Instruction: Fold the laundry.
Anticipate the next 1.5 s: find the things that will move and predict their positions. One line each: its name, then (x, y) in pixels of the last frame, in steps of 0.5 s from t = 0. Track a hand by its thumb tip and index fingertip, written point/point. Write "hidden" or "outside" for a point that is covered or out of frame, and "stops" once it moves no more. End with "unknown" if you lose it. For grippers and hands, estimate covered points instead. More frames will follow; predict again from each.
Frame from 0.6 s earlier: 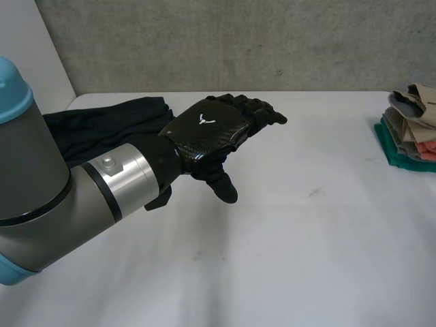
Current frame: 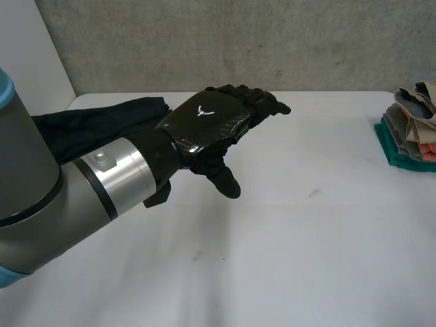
left robot hand: (235, 196)/(289, 111) (179, 121)/(204, 37) (83, 157)/(86, 108) (95, 170)/(101, 138)
right robot hand: outside (432, 61)/(405, 9) (339, 208)/(320, 148) (337, 212)/(319, 152)

